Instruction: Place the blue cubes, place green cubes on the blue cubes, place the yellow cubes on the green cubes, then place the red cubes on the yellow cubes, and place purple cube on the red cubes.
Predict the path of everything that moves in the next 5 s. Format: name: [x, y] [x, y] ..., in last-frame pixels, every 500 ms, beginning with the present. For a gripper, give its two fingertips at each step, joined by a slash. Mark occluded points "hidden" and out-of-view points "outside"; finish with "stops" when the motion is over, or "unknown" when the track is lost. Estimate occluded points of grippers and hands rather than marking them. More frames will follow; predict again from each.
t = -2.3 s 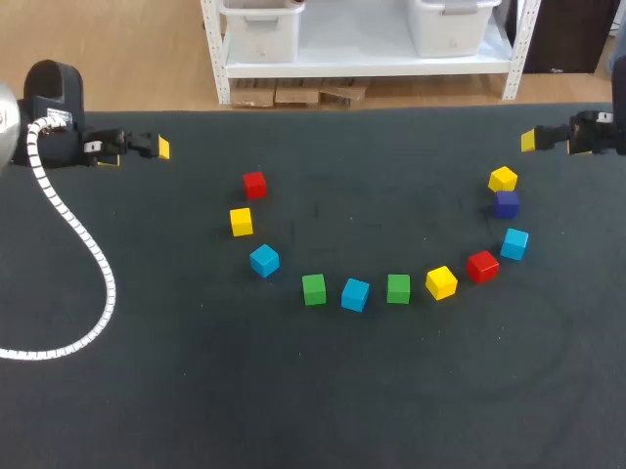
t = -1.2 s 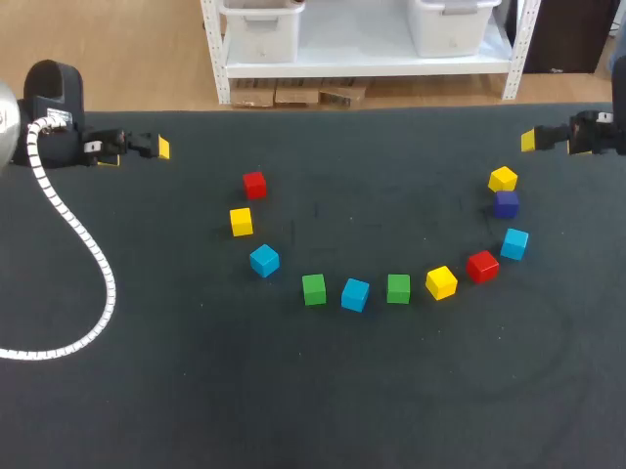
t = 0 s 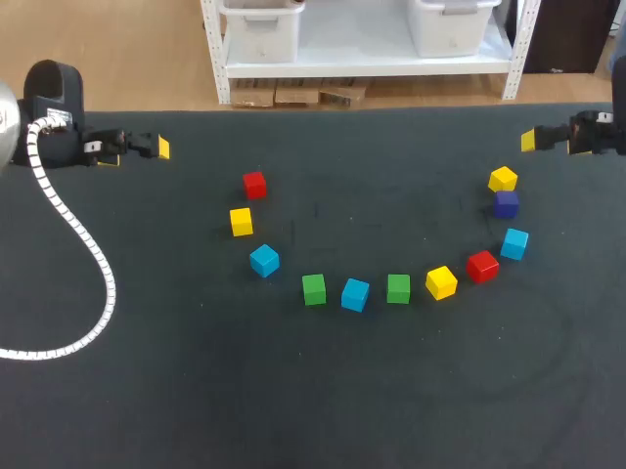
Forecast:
right gripper: [523, 143]/[569, 149] [525, 154]/[571, 151] [527, 165]/[573, 153] [542, 199]/[578, 181] [549, 218]/[578, 195] [548, 215]/[578, 190] [536, 227]/[564, 198] [503, 248]/[521, 219] [509, 254]/[524, 223] [514, 257]/[523, 229] [512, 252]/[515, 232]

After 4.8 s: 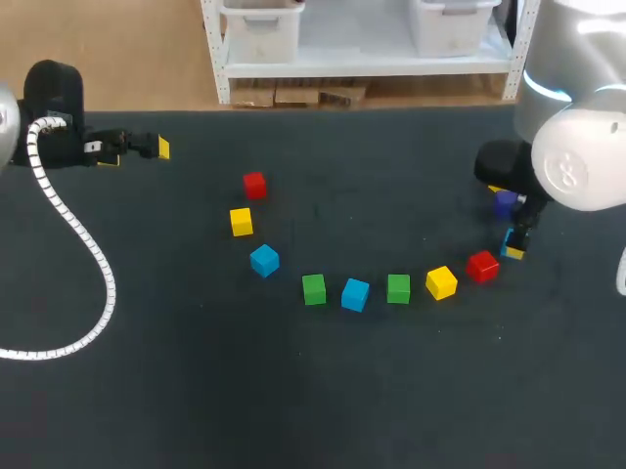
light blue cube: [514, 243] [509, 237] [491, 207] [451, 189] [420, 184] [408, 193] [397, 199] [393, 199] [389, 199] [383, 196] [381, 196]
right gripper: [514, 256]/[517, 235] [509, 246]/[513, 227] [493, 218]/[493, 195] [456, 199]/[451, 175] [425, 193]/[419, 169] [412, 201]/[406, 178] [401, 207]/[395, 186] [398, 207]/[392, 186] [394, 206]/[388, 185] [387, 205]/[383, 182] [386, 206]/[380, 178]

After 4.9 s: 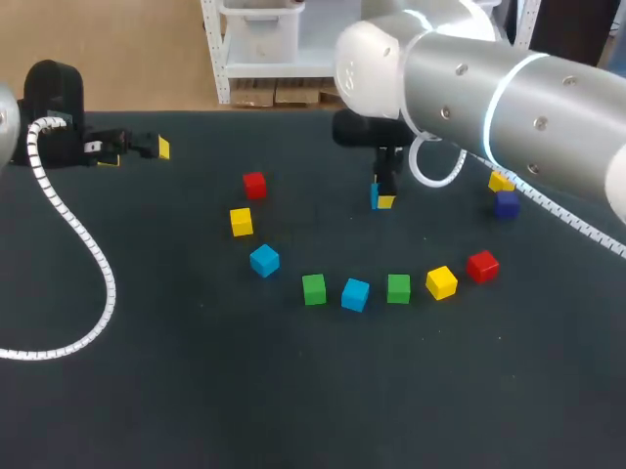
light blue cube: [355, 295] [355, 295] [355, 295] [355, 295] [355, 295] [355, 295] [355, 295] [357, 288] [366, 258] [357, 243] [328, 218]
right gripper: [385, 207]/[380, 181] [386, 200]/[379, 166] [388, 186]/[385, 154] [379, 221]/[376, 191] [360, 258]/[366, 221] [345, 292]/[358, 249] [349, 308]/[359, 267] [352, 300]/[358, 275] [366, 269]/[367, 246] [361, 238]/[357, 218] [351, 223]/[343, 199]

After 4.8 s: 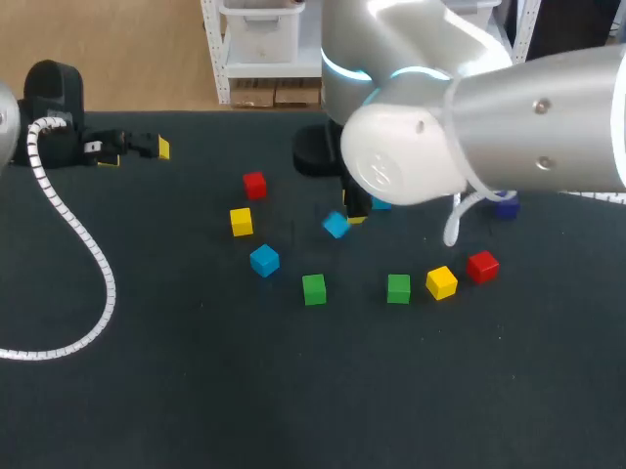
light blue cube: [336, 225] [314, 208] [301, 197] [301, 197] [301, 196] [300, 193] [309, 194] [319, 194] [328, 194] [340, 196] [352, 197]
right gripper: [356, 222]/[349, 203] [344, 224]/[333, 192] [330, 217]/[316, 177] [314, 203]/[301, 166] [304, 201]/[296, 171] [304, 198]/[297, 178] [313, 199]/[307, 178] [322, 200]/[317, 179] [332, 200]/[327, 180] [343, 202]/[339, 181] [355, 204]/[352, 182]

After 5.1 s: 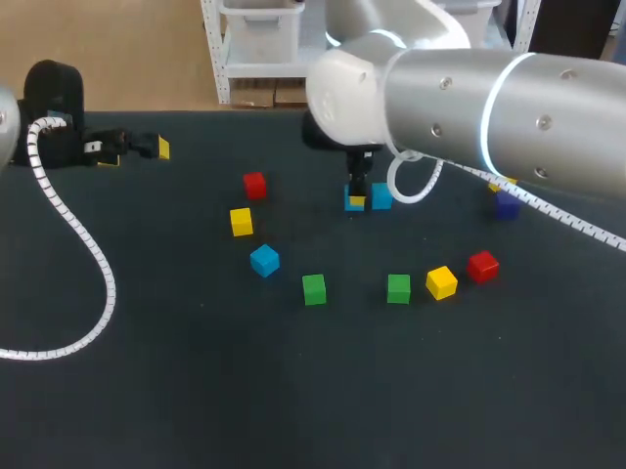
right gripper: [357, 204]/[354, 183] [359, 202]/[356, 181] [361, 201]/[358, 180] [361, 201]/[358, 180] [360, 205]/[358, 176] [357, 199]/[357, 166] [357, 197]/[357, 164] [359, 204]/[358, 170] [359, 204]/[358, 173] [357, 201]/[357, 175] [356, 200]/[357, 178]

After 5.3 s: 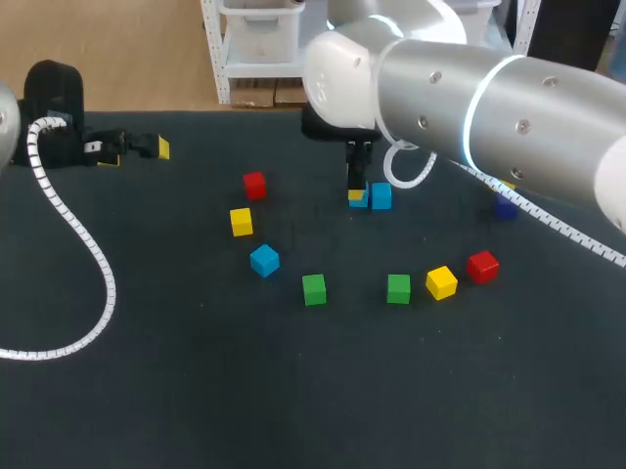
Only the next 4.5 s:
right gripper: [355, 199]/[357, 180] [355, 199]/[357, 180] [356, 203]/[358, 176] [357, 206]/[358, 173] [356, 199]/[357, 180] [355, 199]/[357, 179] [355, 203]/[357, 174] [372, 189]/[376, 155] [394, 170]/[400, 133] [415, 151]/[424, 110]

